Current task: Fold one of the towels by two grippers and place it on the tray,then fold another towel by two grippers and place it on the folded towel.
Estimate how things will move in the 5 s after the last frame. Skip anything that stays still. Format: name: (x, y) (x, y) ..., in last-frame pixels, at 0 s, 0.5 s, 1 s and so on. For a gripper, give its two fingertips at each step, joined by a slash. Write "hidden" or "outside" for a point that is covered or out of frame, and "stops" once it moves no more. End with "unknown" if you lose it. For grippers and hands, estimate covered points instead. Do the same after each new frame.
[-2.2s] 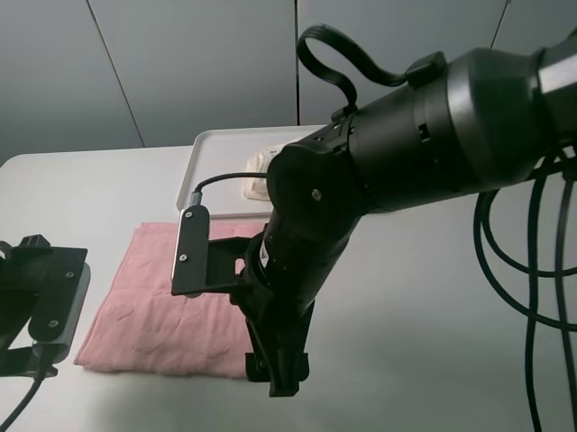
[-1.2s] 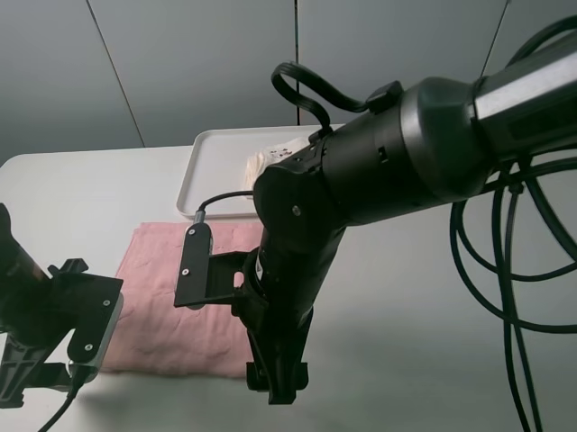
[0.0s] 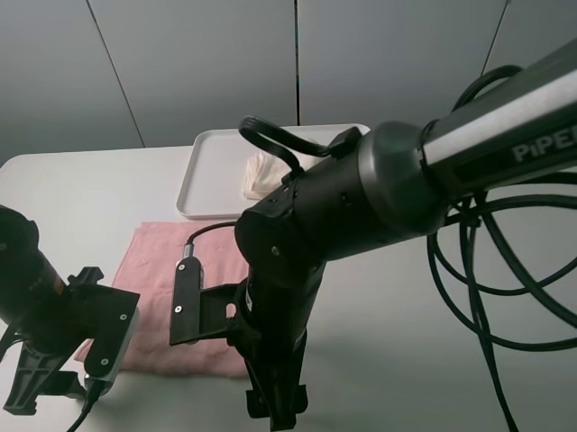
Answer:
pink towel: (204, 301) (204, 301) (204, 302) (206, 303) (207, 302) (209, 300) (210, 286) (213, 270) (215, 262) stops
left gripper: (103, 330)/(85, 389) (103, 330)/(85, 389) (103, 330)/(86, 389) (103, 330)/(87, 389) (106, 334)/(97, 364) (103, 332)/(101, 339) (103, 301)/(102, 308) (119, 266)/(120, 272) (137, 243)/(138, 249) (144, 227)/(148, 233) (128, 232)/(141, 237)
right gripper: (274, 407)/(276, 347) (273, 409)/(275, 350) (270, 389)/(272, 357) (268, 367)/(269, 359) (269, 363)/(270, 357) (269, 358)/(270, 352) (267, 327)/(270, 320) (272, 289)/(276, 283) (277, 264)/(282, 259) (278, 252)/(290, 246) (273, 248)/(306, 233)

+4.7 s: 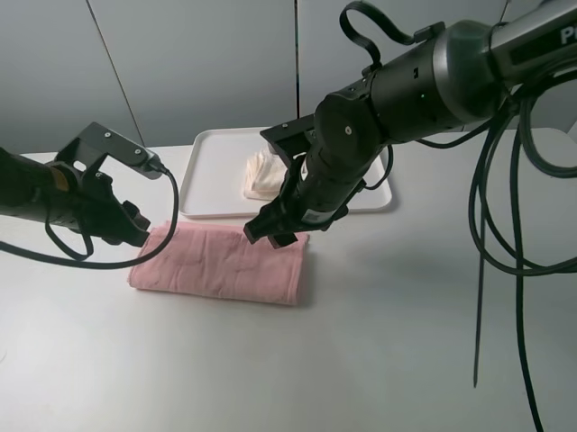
pink towel: (219, 263) (219, 263) (219, 263) (219, 263) (219, 263) (219, 263) (218, 263) (217, 263) (216, 259) (208, 252) (193, 251)
left gripper: (144, 219)/(149, 226) (115, 243)/(136, 245) (101, 240)/(149, 247) (99, 254)/(151, 260) (100, 258)/(151, 264) (101, 261)/(151, 266) (100, 260)/(151, 266) (98, 259)/(149, 266) stops
right gripper: (276, 247)/(295, 241) (272, 249)/(315, 227) (271, 271)/(330, 249) (271, 274)/(331, 252) (269, 277)/(330, 258) (264, 278)/(325, 265) (264, 279)/(314, 270) (275, 278)/(300, 272) (278, 266)/(287, 261) (261, 242)/(270, 237) (223, 232)/(231, 230)

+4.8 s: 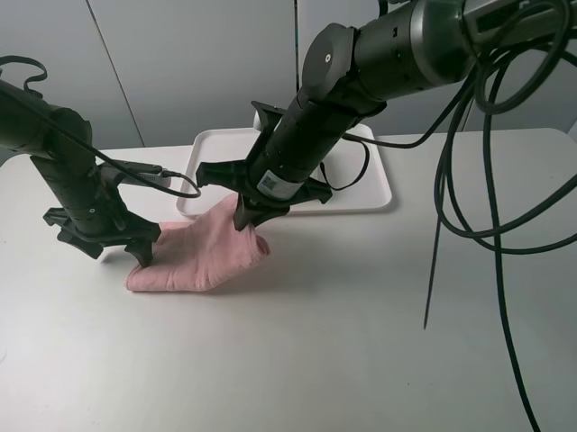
pink towel: (197, 249) (186, 254) (176, 257) (175, 258) (174, 260) (174, 261) (172, 261) (172, 260) (171, 258) stops
left gripper: (96, 258)/(146, 266) (95, 259)/(145, 267) (94, 259)/(144, 267) (93, 260)/(144, 268) (93, 260)/(142, 269) (90, 262)/(140, 271) (87, 245)/(137, 254) (91, 200)/(141, 210) (95, 184)/(144, 195) (96, 184)/(144, 194) (99, 185)/(147, 195)
right gripper: (238, 230)/(246, 227) (200, 234)/(207, 235) (168, 236)/(174, 241) (165, 240)/(171, 245) (167, 251)/(174, 256) (166, 251)/(172, 256) (164, 252)/(171, 256) (164, 251)/(170, 257) (126, 233)/(147, 247) (148, 225)/(187, 243) (174, 236)/(218, 251)

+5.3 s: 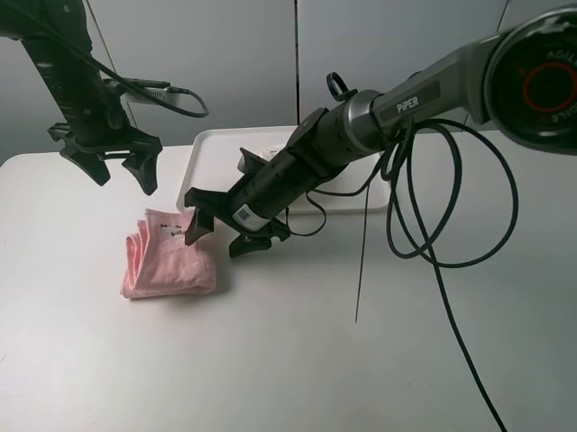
pink towel: (170, 256) (170, 256) (167, 259) (164, 209) (188, 166) (235, 128) (266, 152) (272, 153) stops
left gripper: (102, 185)/(150, 195) (110, 185)/(156, 194) (110, 185)/(156, 193) (108, 169)/(155, 177) (106, 160)/(153, 168) (104, 158)/(151, 167) (103, 159)/(150, 168) (76, 149)/(127, 157) (5, 119)/(68, 123) outside outside
right gripper: (187, 244)/(230, 257) (177, 249)/(220, 260) (187, 254)/(193, 257) (179, 199)/(185, 202) (202, 155)/(208, 158) (248, 118)/(253, 122) (272, 141)/(293, 148) (293, 123)/(345, 129) (367, 71)/(435, 54) (483, 165)/(544, 170) outside

